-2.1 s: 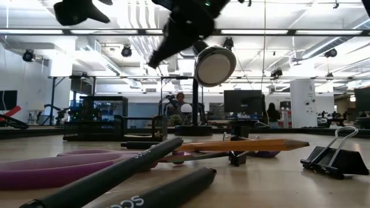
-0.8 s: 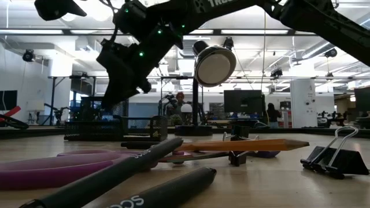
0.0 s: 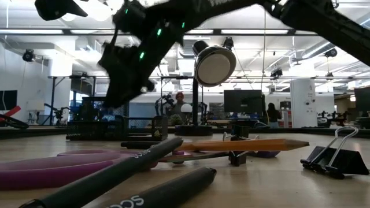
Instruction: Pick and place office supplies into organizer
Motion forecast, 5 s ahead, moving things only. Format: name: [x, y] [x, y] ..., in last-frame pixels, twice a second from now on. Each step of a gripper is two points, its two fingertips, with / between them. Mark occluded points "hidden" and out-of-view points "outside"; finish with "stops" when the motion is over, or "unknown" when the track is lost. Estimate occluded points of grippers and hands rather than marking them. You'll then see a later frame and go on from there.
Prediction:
large black binder clip: [335, 157] [335, 157] [335, 157] [335, 157] [341, 155] [354, 153] [354, 153] [354, 152] [354, 152] [278, 112] [164, 84]
robot's left gripper: [85, 21]/[86, 9] [88, 25]/[89, 14] [93, 32]/[94, 23] [95, 37]/[97, 28] stops
robot's right gripper: [105, 106]/[113, 106] [196, 83]/[190, 88] [318, 78]/[288, 85] outside [333, 115]/[362, 150] outside outside [364, 132]/outside [368, 141]/outside [295, 103]/[295, 104] [159, 69]/[160, 69]

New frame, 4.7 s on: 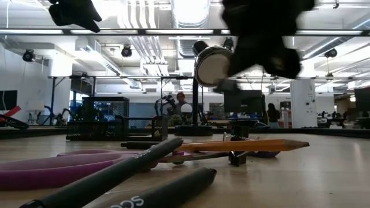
large black binder clip: [227, 86] [122, 83] [84, 106] [91, 116] [91, 120] hidden hidden hidden hidden hidden hidden
robot's left gripper: [97, 37]/[99, 28] [92, 39]/[93, 31] [80, 34]/[79, 24] [76, 35]/[75, 27] [78, 36]/[77, 28] [85, 30]/[86, 20] [91, 35]/[94, 24] [80, 30]/[75, 17] [77, 24]/[69, 11] [70, 36]/[63, 25] [66, 46]/[59, 35]
robot's right gripper: [224, 75]/[224, 75] [121, 75]/[121, 75] [86, 98]/[86, 98] [97, 110]/[97, 110] [88, 102]/[101, 108] [121, 71]/[131, 78] [153, 59]/[157, 65] [170, 24]/[190, 40] [170, 7]/[206, 26] [223, 71]/[267, 76] [223, 131]/[270, 134]

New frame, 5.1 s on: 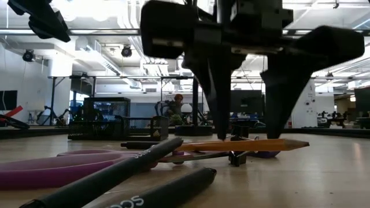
black binder clip: [239, 145] [229, 138] [218, 131] [177, 124] [129, 116] [90, 110] [90, 113] hidden hidden hidden hidden
small purple eraser: [264, 153] [262, 153] [261, 153] [261, 153] [261, 153] [261, 153] [261, 153] [261, 153] [261, 153] [261, 153] [249, 153]
purple-handled scissors: [104, 165] [115, 161] [125, 157] [127, 156] [127, 156] [127, 156] [127, 156] [127, 156] [127, 156] [127, 156] [131, 155]
orange pencil: [238, 146] [236, 147] [233, 148] [232, 150] [232, 151] [231, 152] [231, 149] [232, 148] [232, 153] [232, 150] [233, 149]
robot's left gripper: [66, 46]/[60, 35] [69, 48]/[63, 38] [70, 49]/[64, 39] [70, 49]/[64, 39] [51, 61]/[48, 53] [52, 53]/[50, 43] [52, 56]/[51, 46] [56, 55]/[54, 46] stops
robot's right gripper: [227, 138]/[273, 140] [224, 154]/[254, 155] [225, 142]/[227, 143] [170, 79]/[171, 80] [110, 89]/[110, 90] [92, 104]/[92, 104] [84, 101]/[97, 111] [195, 90]/[206, 91] [245, 114]/[259, 114] [239, 152]/[257, 147] [237, 162]/[249, 160]

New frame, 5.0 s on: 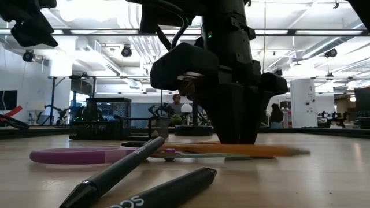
small purple eraser: [249, 153] [239, 153] [140, 89] hidden hidden hidden hidden hidden hidden hidden hidden
purple-handled scissors: [131, 155] [132, 155] [139, 154] [142, 154] [142, 154] [142, 154] [142, 154] [142, 154] [142, 154] stops
orange pencil: [233, 149] [235, 153] [233, 155] [232, 155] [232, 156] [231, 156] [231, 156] [231, 156] [232, 156] stops
robot's right gripper: [237, 162]/[249, 160] [239, 159]/[243, 158] [125, 63]/[129, 66] [103, 87]/[106, 89] [122, 82]/[127, 84] [197, 81]/[196, 84] [199, 65]/[208, 81] [166, 131]/[187, 135] [156, 132]/[176, 136] [161, 151]/[181, 153] [177, 163]/[181, 163]

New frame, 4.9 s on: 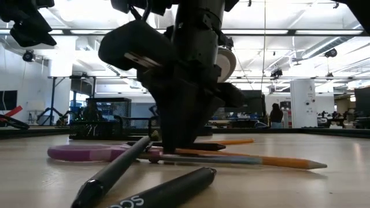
black pen with white logo: [110, 173] [105, 173] [100, 173] [99, 173] [99, 173] [99, 173] [129, 166] [166, 158] [196, 152] [194, 154] [176, 140]
orange pencil: [237, 158] [221, 158] [206, 158] [202, 158] stops
robot's right gripper: [173, 162]/[182, 162] [157, 143]/[158, 143] [145, 93]/[145, 93] [144, 106]/[159, 112] [140, 126]/[158, 131] [142, 132]/[160, 137] [115, 121]/[140, 131] [115, 136]/[141, 145] [129, 139]/[156, 147] [139, 152]/[154, 156] [130, 138]/[134, 139]

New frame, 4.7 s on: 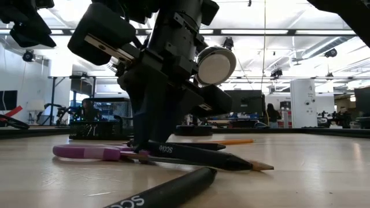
black pen with white logo: [193, 154] [164, 130] [135, 105] [111, 87] [105, 95] [100, 103] [97, 108] stops
orange pencil: [221, 142] [221, 142] [221, 142] [221, 142] [221, 142] [221, 142] [221, 142] [221, 142] [221, 142] [221, 142] [220, 118]
black mesh desk organizer: [117, 121] [117, 121] [117, 121] [117, 121] [113, 121] [110, 121] stops
robot's left gripper: [54, 55]/[50, 46] [54, 55]/[50, 46] [54, 55]/[50, 46] [54, 55]/[50, 46] [56, 55]/[53, 47] [65, 49]/[62, 38] [111, 70]/[108, 64] [161, 67]/[164, 59] [189, 91]/[198, 86] [180, 103]/[189, 98] [177, 106]/[186, 102]
robot's right gripper: [142, 154]/[150, 156] [123, 102]/[126, 104] [112, 32]/[113, 33] [109, 68]/[111, 69] [99, 84]/[107, 88] [175, 64]/[182, 66] [259, 63]/[260, 63] [276, 109]/[276, 109] [259, 124]/[260, 125] [253, 138]/[253, 138] [253, 142]/[253, 143]

